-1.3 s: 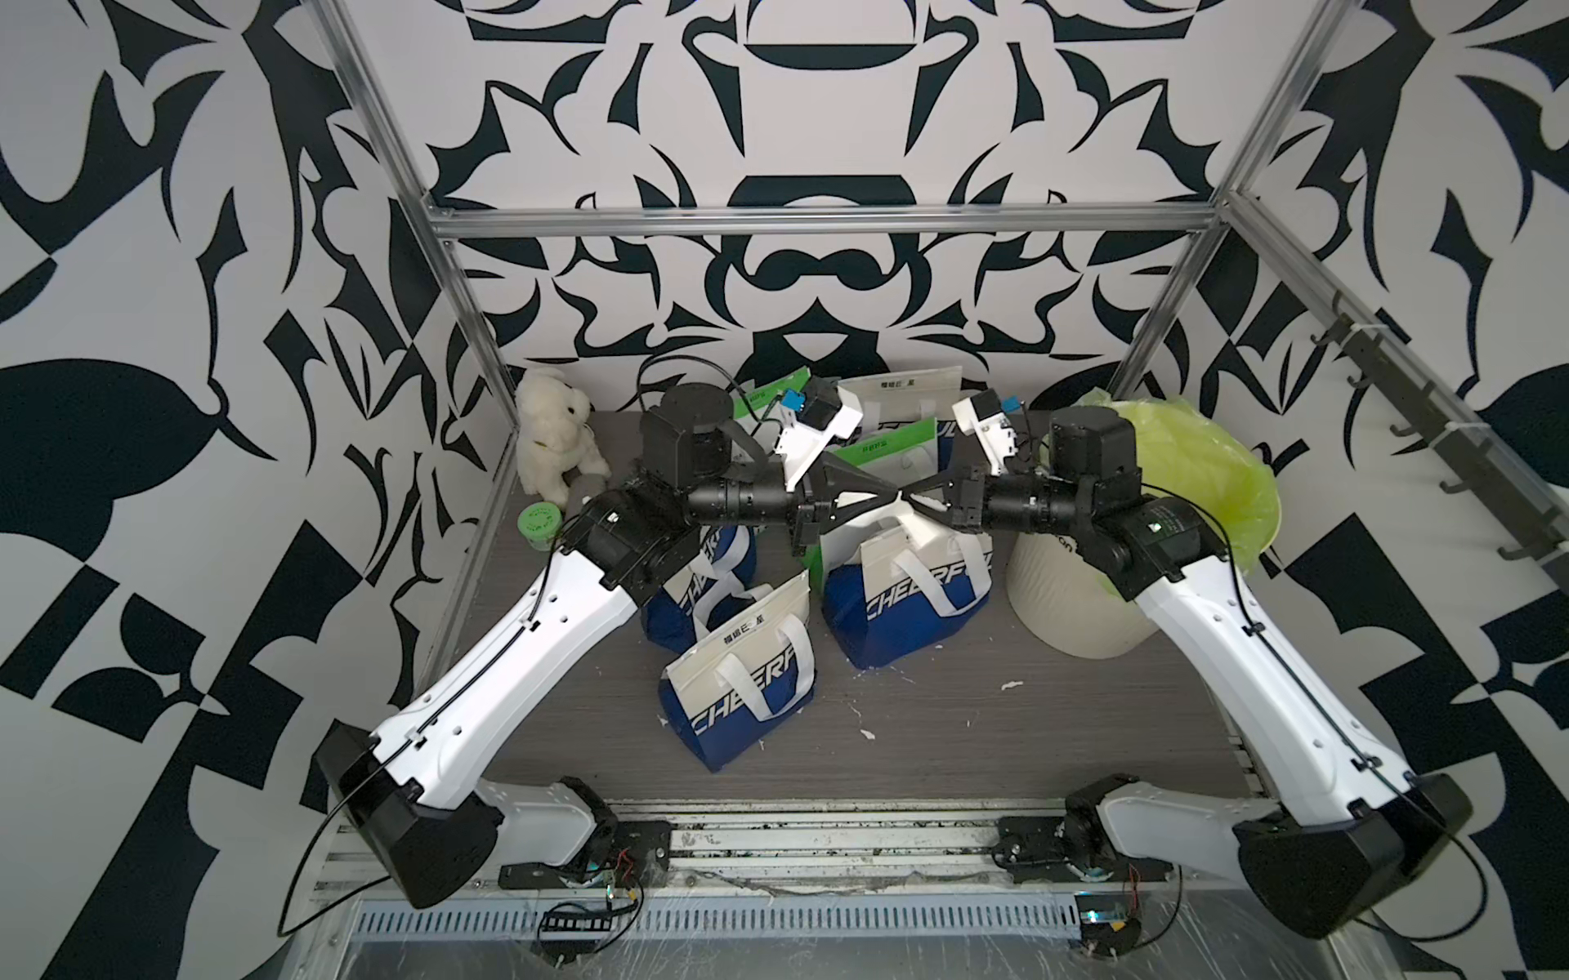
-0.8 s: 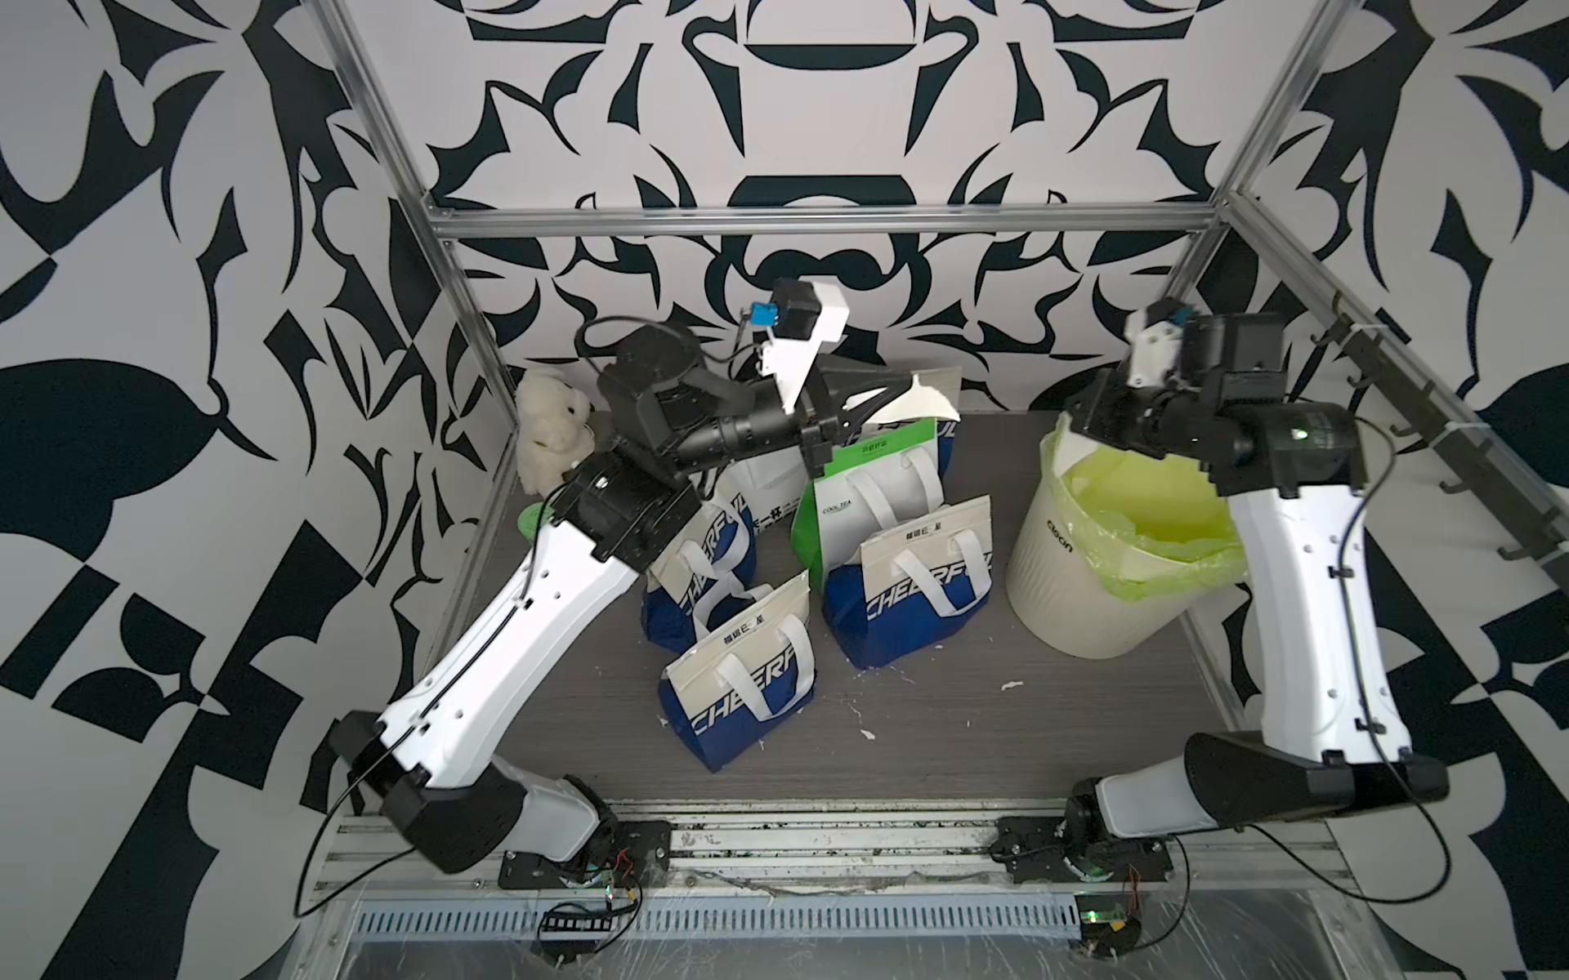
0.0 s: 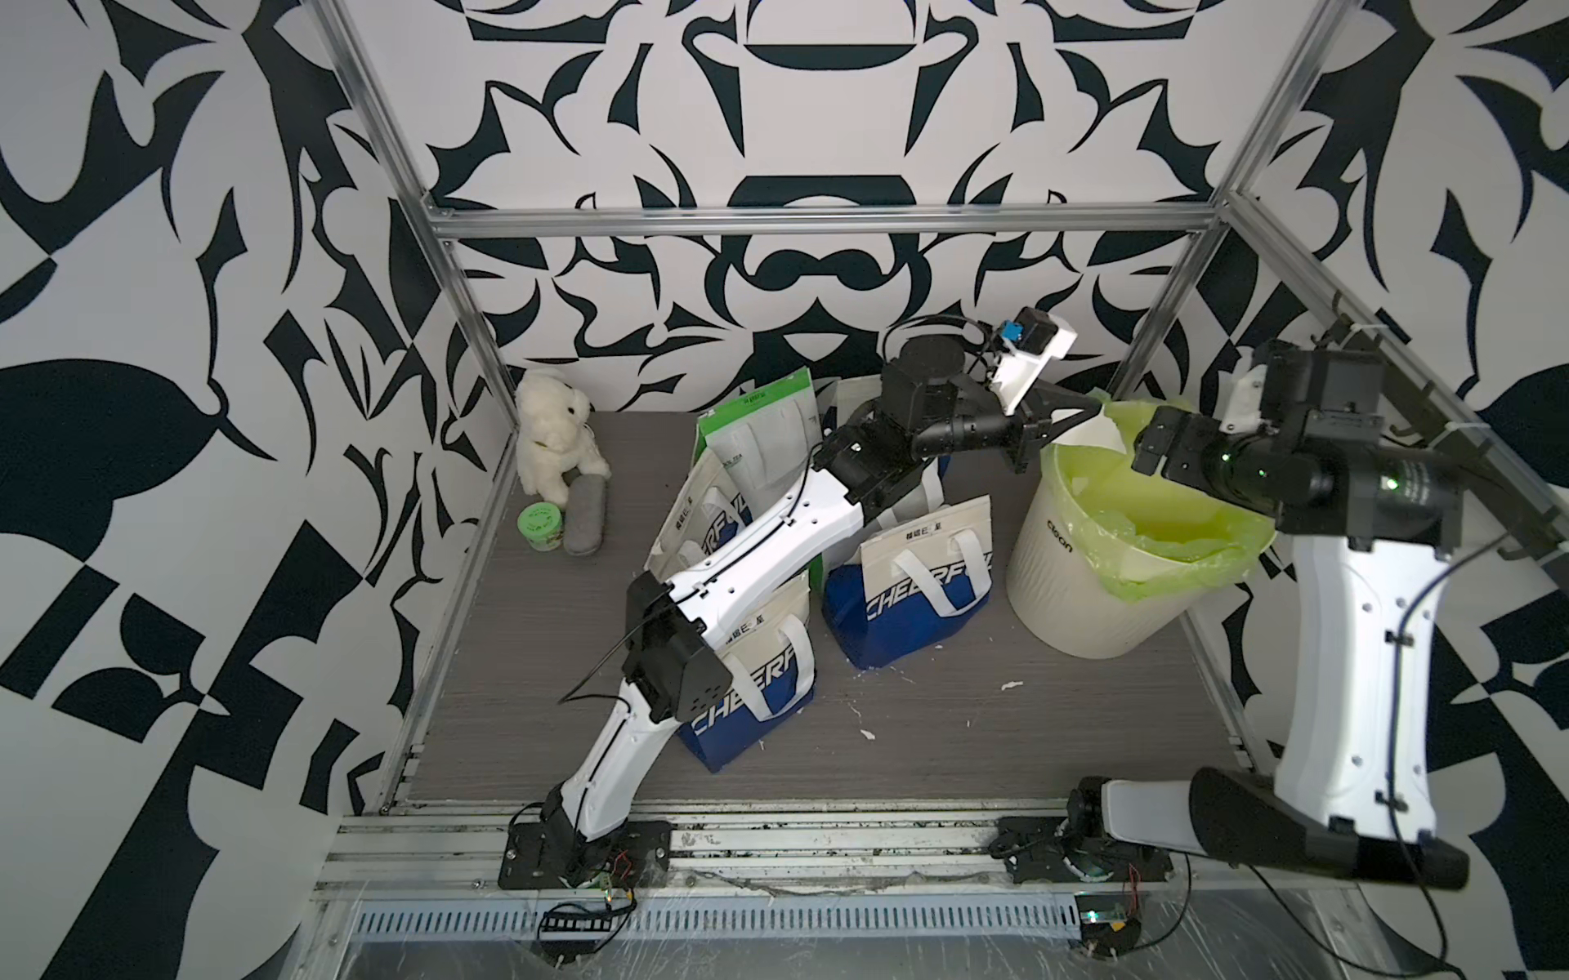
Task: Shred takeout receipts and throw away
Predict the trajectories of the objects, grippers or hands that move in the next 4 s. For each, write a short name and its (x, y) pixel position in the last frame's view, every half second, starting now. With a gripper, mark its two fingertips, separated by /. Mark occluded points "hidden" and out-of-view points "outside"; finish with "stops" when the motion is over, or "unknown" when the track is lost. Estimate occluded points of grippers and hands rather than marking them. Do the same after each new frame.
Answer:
white bin with green liner: (1135, 524) (1135, 524) (1135, 524) (1135, 524) (1135, 524) (1145, 498) (1155, 475) stops
left gripper: (1101, 404)/(1098, 412) (1115, 448)/(1150, 483) (1006, 425)/(1019, 455) (897, 402)/(889, 427) (659, 436)/(661, 472) (574, 481)/(592, 519) (573, 492)/(593, 530) (586, 506)/(605, 542) (596, 517)/(615, 551)
right gripper: (1145, 426)/(1135, 465) (1209, 451)/(1201, 522) (1154, 489)/(1162, 553) (1099, 527)/(1123, 584) (1056, 570)/(1080, 612) (1042, 526)/(1055, 560) (1028, 515)/(1034, 549) (1011, 549)/(1014, 582) (998, 576)/(998, 608)

